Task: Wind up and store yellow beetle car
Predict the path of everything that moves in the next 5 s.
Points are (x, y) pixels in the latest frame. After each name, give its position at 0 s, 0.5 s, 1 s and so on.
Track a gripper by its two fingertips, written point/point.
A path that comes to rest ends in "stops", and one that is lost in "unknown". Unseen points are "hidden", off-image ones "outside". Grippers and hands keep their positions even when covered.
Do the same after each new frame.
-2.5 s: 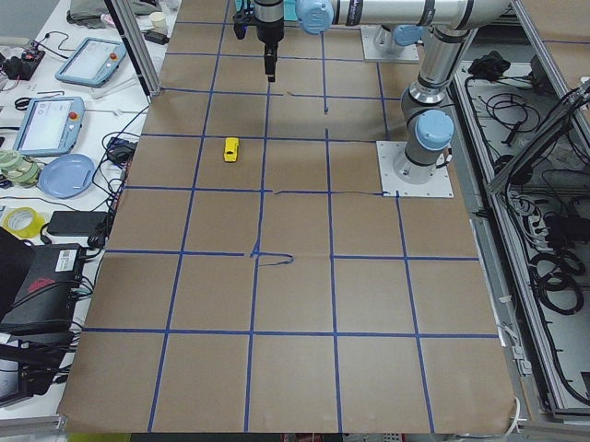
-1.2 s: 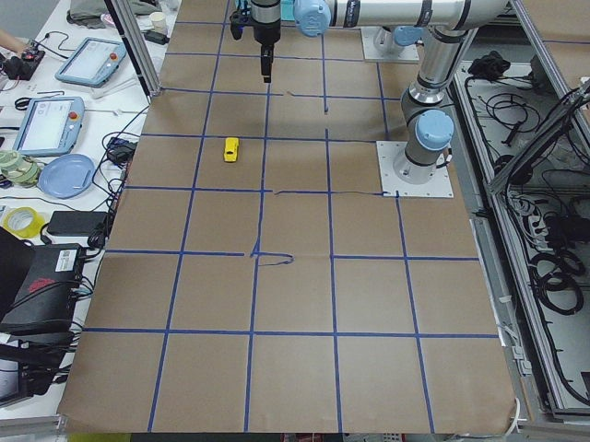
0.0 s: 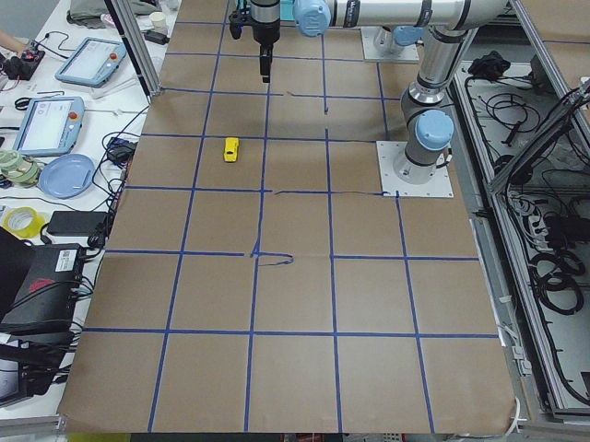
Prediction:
robot's left gripper: (267, 83)/(269, 64) (266, 84)/(268, 64) (259, 86)/(259, 67) (257, 91)/(248, 73) (255, 110)/(233, 99) (244, 127)/(220, 120) (242, 138)/(218, 136) (244, 144)/(221, 143) (245, 147)/(224, 147) (238, 148)/(224, 147) (232, 145)/(222, 144)

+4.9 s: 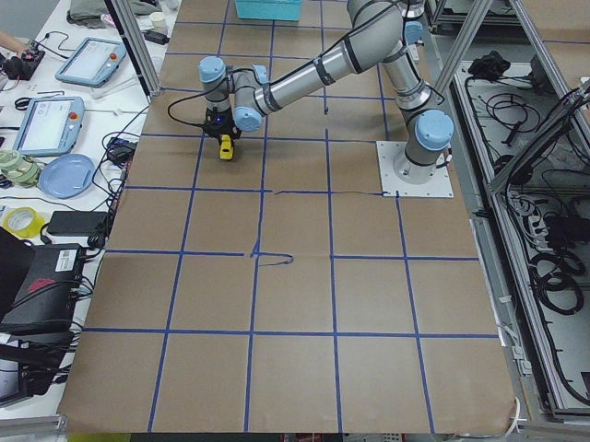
yellow beetle toy car: (226, 146) (229, 143) (233, 140) (234, 140) (233, 145) (232, 149) (231, 155) (230, 161) (230, 160) (233, 145) (236, 129)
robot's left gripper: (233, 146)/(222, 145) (232, 136)/(222, 135) (239, 134)/(228, 134) (240, 135)/(230, 135) (238, 140)/(228, 139) (237, 146)/(227, 146) (237, 153)/(226, 152) (236, 158)/(225, 158) (235, 164)/(225, 164) (235, 165)/(224, 165) (238, 155)/(216, 154)

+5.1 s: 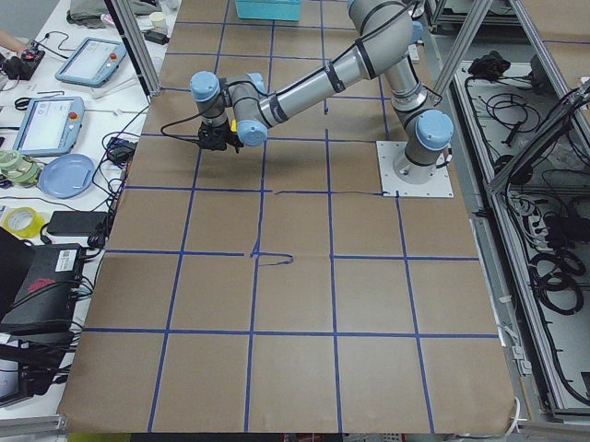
yellow beetle toy car: (236, 127) hidden hidden (258, 25) hidden hidden hidden (256, 27) (256, 27) (256, 27) hidden
robot's left gripper: (237, 152)/(215, 151) (235, 137)/(214, 125) (239, 110)/(225, 92) (247, 91)/(236, 71) (249, 88)/(248, 68) (259, 75)/(260, 56) (265, 74)/(267, 55) (269, 76)/(270, 57) (272, 77)/(273, 58) (274, 79)/(275, 60) (276, 82)/(277, 63)
robot's right gripper: outside outside outside outside outside outside outside (274, 8)/outside (274, 19)/(256, 14) (265, 19)/(248, 19) (261, 23)/(246, 23)

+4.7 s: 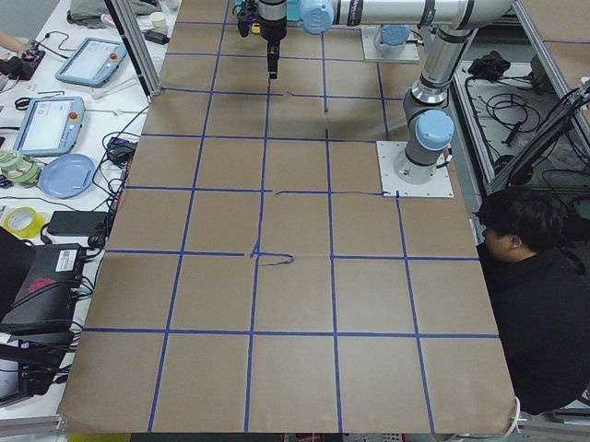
robot's left gripper: (275, 80)/(276, 61) (276, 82)/(277, 63) (276, 84)/(277, 66) (275, 87)/(276, 68) stops
robot's right gripper: (262, 21)/(245, 21) (261, 24)/(246, 24) (259, 23)/(250, 24) (258, 11)/(249, 10) outside outside outside outside outside outside outside

